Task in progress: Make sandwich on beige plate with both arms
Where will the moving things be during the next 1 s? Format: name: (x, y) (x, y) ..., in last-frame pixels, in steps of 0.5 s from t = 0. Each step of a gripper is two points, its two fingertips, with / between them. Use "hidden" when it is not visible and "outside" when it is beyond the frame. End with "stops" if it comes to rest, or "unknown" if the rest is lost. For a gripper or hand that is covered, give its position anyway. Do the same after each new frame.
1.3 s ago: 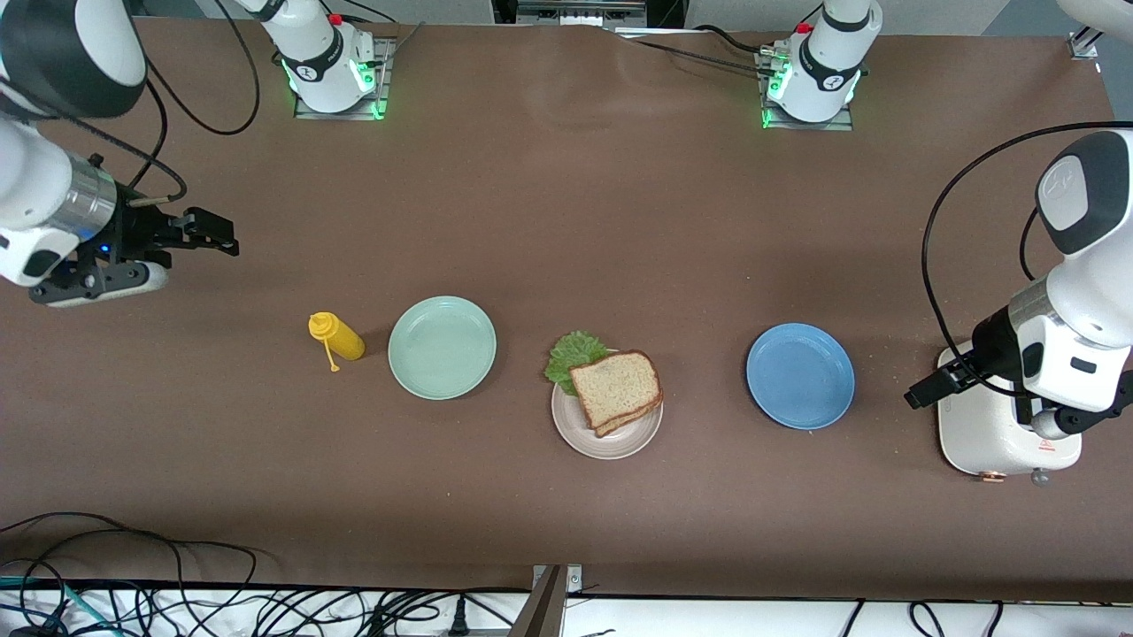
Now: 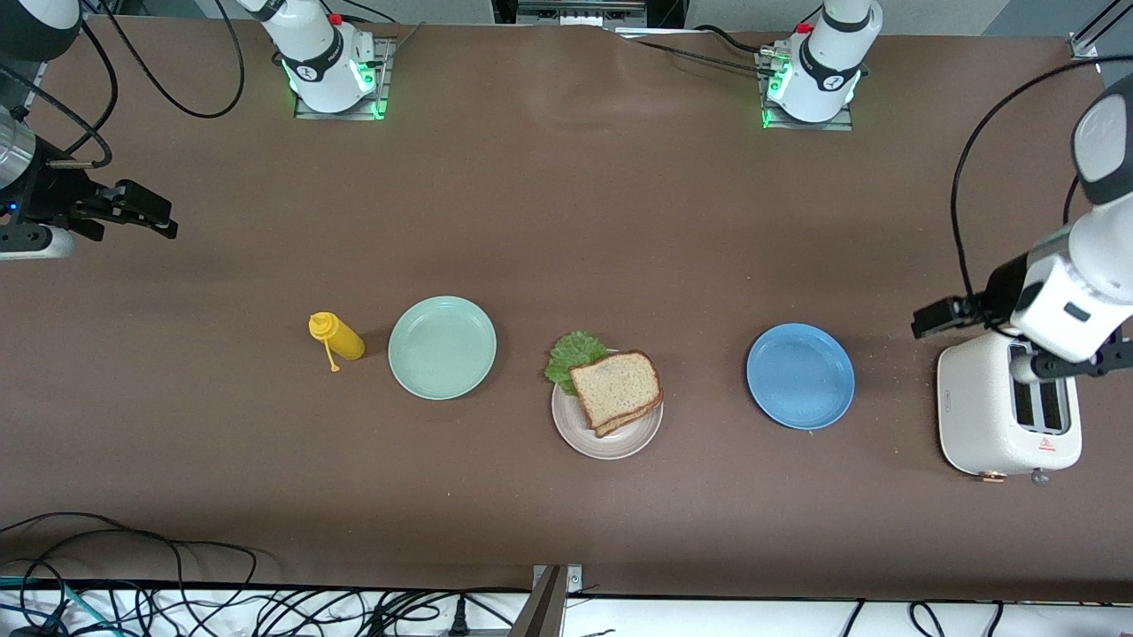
robot's left gripper: (916, 330)/(979, 321) (959, 293)/(1032, 290) (951, 290)/(1023, 287)

